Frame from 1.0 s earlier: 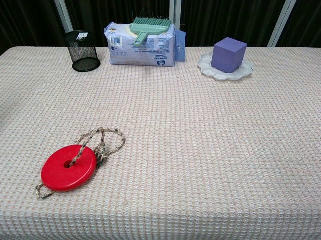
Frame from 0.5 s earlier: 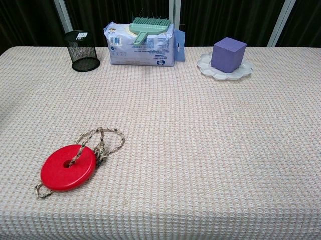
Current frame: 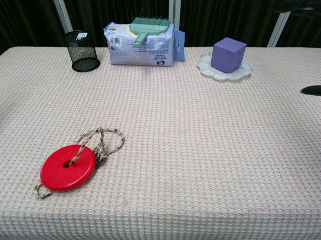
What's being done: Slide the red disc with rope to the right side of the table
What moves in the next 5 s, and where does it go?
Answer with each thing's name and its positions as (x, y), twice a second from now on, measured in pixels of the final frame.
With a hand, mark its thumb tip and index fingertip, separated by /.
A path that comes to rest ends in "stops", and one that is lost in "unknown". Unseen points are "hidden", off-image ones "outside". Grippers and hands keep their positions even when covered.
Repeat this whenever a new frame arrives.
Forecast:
red disc with rope: (70, 166) (70, 166) (70, 166) (70, 166) (70, 166) (70, 166) (76, 164) (98, 155) (141, 141) (217, 124) (287, 115)
five-fingered robot hand: (302, 91)/(275, 8) (167, 109)/(121, 42) (126, 127)/(83, 73) (105, 142)/(67, 99) (101, 150)/(73, 121) (97, 148)/(86, 136) (97, 140)/(100, 135) (115, 126)/(125, 123) (159, 106)/(175, 104) (237, 88)/(254, 87) (308, 83)/(320, 83)

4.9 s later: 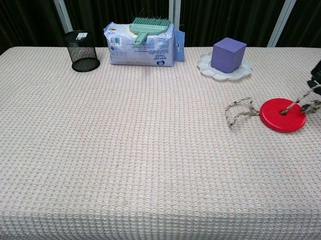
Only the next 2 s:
red disc with rope: (280, 115) (316, 119) (308, 118) (303, 118) (303, 118)
five-fingered robot hand: (308, 83)/(320, 83) outside outside (297, 103)/(275, 50) outside

